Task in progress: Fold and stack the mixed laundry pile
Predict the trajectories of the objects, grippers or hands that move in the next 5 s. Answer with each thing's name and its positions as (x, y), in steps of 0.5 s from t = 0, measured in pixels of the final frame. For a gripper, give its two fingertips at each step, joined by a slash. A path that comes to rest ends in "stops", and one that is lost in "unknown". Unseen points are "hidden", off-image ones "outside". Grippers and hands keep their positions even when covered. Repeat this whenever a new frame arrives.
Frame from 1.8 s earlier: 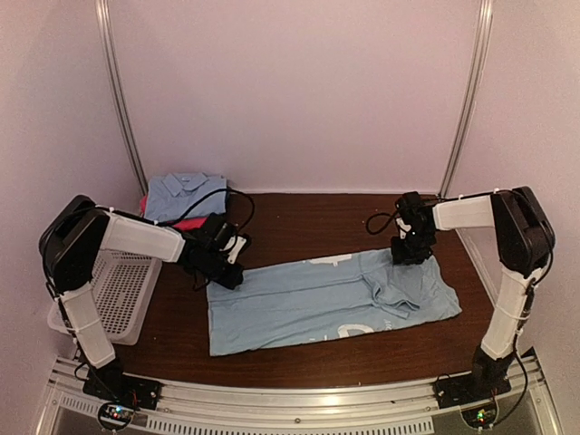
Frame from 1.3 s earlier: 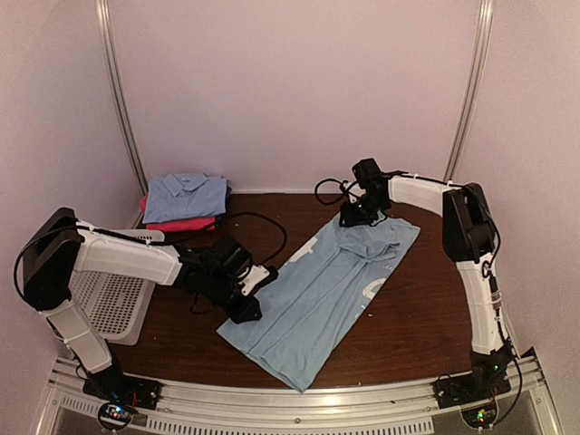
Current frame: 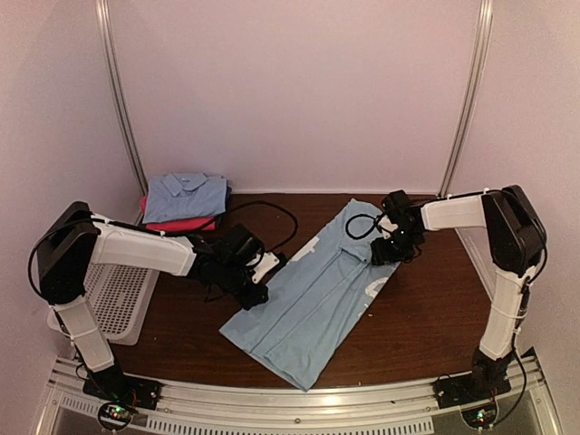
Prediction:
light blue printed T-shirt: (317, 290) (327, 273) stops
robot's left gripper: (262, 295)/(267, 301) (287, 319)/(290, 324) (298, 309)/(303, 317) (331, 333)/(332, 343) (352, 332)/(351, 344) (357, 337)/(355, 348) (353, 342)/(353, 343) (342, 345)/(342, 345) (336, 346)/(334, 356) (301, 285)/(306, 296) (300, 328)/(303, 336)
robot's right gripper: (374, 262)/(392, 259) (347, 225)/(362, 223) (364, 215)/(377, 214) (369, 265)/(378, 266) (364, 265)/(373, 266) (362, 264)/(371, 266) (362, 263)/(370, 265) (361, 262)/(369, 264) (362, 260)/(372, 262) (346, 270)/(355, 271) (343, 286)/(352, 286)

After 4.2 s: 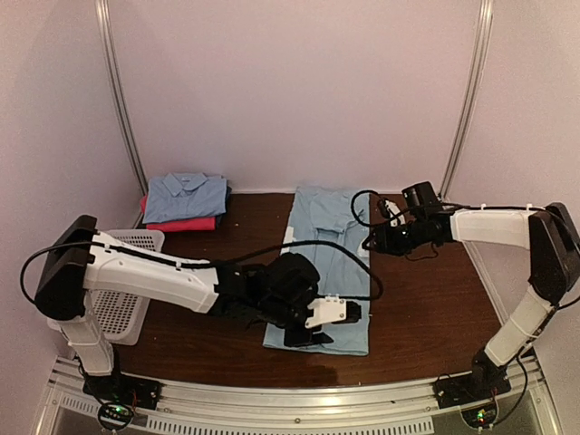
light blue printed T-shirt: (324, 271) (324, 271) (325, 271) (325, 271) (325, 272) (326, 274) (326, 277) (326, 263) (326, 249) (327, 244) (327, 244)
robot's left gripper: (330, 319)/(330, 340) (292, 309)/(296, 317) (291, 328)/(296, 339) (258, 341)/(266, 346) (266, 341)/(273, 344) (276, 344)/(276, 345) (282, 347)/(282, 348) (287, 280)/(287, 280) (293, 236)/(293, 236) (289, 242)/(289, 242) (278, 226)/(285, 228)
robot's right gripper: (362, 247)/(372, 248) (343, 286)/(351, 287) (357, 277)/(367, 277) (372, 337)/(382, 340) (361, 340)/(370, 343) (359, 348)/(359, 348) (369, 346)/(369, 346) (371, 278)/(371, 278) (358, 243)/(359, 243) (359, 245)/(362, 246) (366, 217)/(377, 221)

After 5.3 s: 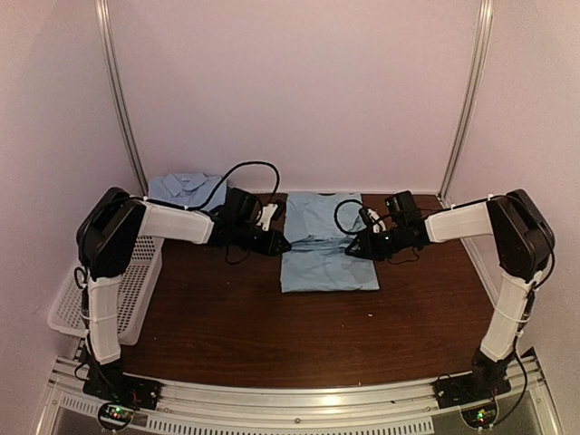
light blue printed T-shirt: (327, 244) (327, 244) (327, 244) (327, 244) (327, 244) (327, 244) (327, 244) (325, 251) (325, 254) (324, 256) (321, 259)
robot's left gripper: (286, 247)/(291, 248) (298, 250)/(302, 251) (283, 223)/(289, 224) (236, 165)/(266, 172) (230, 261)/(254, 266) (263, 288)/(273, 289) (280, 288)/(286, 288) (281, 295)/(281, 295) (284, 324)/(284, 324) (274, 259)/(274, 259) (282, 252)/(282, 252)
robot's right gripper: (347, 251)/(355, 253) (338, 245)/(345, 246) (345, 230)/(353, 233) (364, 176)/(385, 177) (380, 249)/(399, 256) (373, 284)/(385, 289) (367, 284)/(374, 286) (369, 296)/(370, 296) (374, 321)/(374, 321) (371, 263)/(372, 263) (356, 257)/(357, 257)

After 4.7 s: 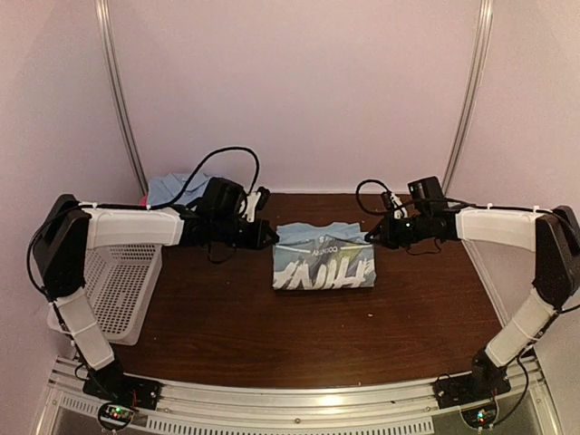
light blue printed T-shirt: (324, 257) (320, 261) (314, 298) (314, 294) (313, 285) (311, 283) (312, 283) (313, 279) (316, 279) (318, 277) (322, 277)
robot's left gripper: (277, 240)/(277, 240) (280, 259)/(280, 259) (260, 297)/(260, 297) (263, 258)/(264, 258) (266, 262)/(266, 262) (259, 253)/(259, 253) (263, 254)/(263, 254) (265, 249)/(266, 249) (270, 252)/(270, 252) (271, 242)/(271, 242) (277, 249)/(278, 249)
robot's right gripper: (366, 239)/(366, 239) (355, 257)/(355, 257) (362, 301)/(362, 301) (362, 263)/(362, 263) (351, 263)/(351, 263) (349, 249)/(349, 249) (351, 255)/(351, 255) (355, 252)/(355, 252) (360, 254)/(360, 254) (365, 252)/(365, 252) (365, 262)/(366, 263)

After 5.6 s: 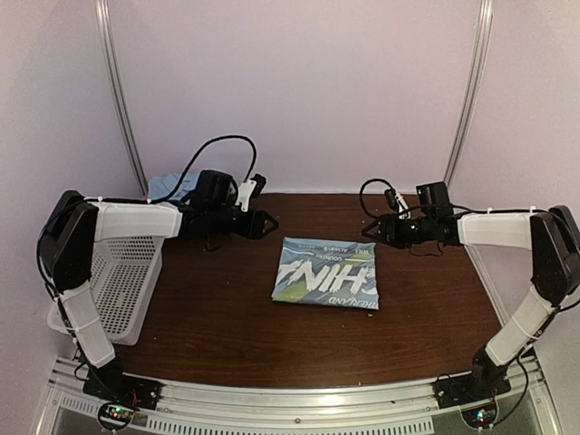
light blue printed T-shirt: (327, 274) (328, 271) (330, 265) (330, 264) (331, 262) (333, 261) (333, 261) (332, 262) stops
robot's left gripper: (266, 223)/(279, 227) (299, 248)/(306, 251) (295, 240)/(302, 242) (290, 222)/(307, 226) (309, 286)/(322, 290) (295, 260)/(310, 275) (365, 268)/(368, 284) (366, 286)/(366, 290) (363, 290)/(363, 292) (364, 283)/(364, 284) (360, 290)/(360, 291)
robot's right gripper: (362, 233)/(373, 238) (345, 254)/(353, 258) (345, 239)/(352, 244) (343, 218)/(354, 228) (339, 274)/(348, 285) (370, 253)/(377, 261) (392, 264)/(401, 274) (394, 269)/(403, 281) (377, 273)/(387, 288) (368, 272)/(375, 287) (361, 268)/(364, 278)

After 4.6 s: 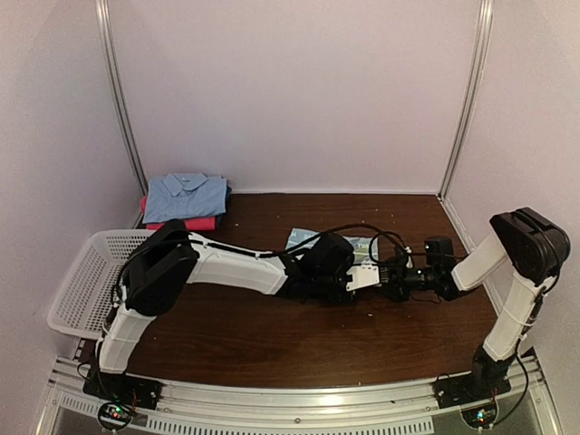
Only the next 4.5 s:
light blue printed T-shirt: (331, 264) (328, 265) (326, 266) (349, 271) (396, 264) (418, 256) (389, 266) (344, 281) (343, 281) (323, 288)
robot's left gripper: (363, 283)/(363, 284) (360, 290)/(360, 291) (360, 291)/(360, 292) (349, 268)/(354, 293) (303, 235)/(323, 267) (261, 219)/(287, 245) (218, 207)/(250, 222) (207, 219)/(238, 225) (278, 241)/(300, 252) (282, 255)/(300, 268)
robot's right gripper: (367, 272)/(372, 287) (360, 266)/(362, 277) (353, 261)/(355, 272) (364, 275)/(364, 276) (416, 265)/(417, 265) (461, 213)/(462, 212) (355, 275)/(355, 274) (300, 290)/(318, 273) (367, 245)/(385, 241) (342, 304)/(356, 300)

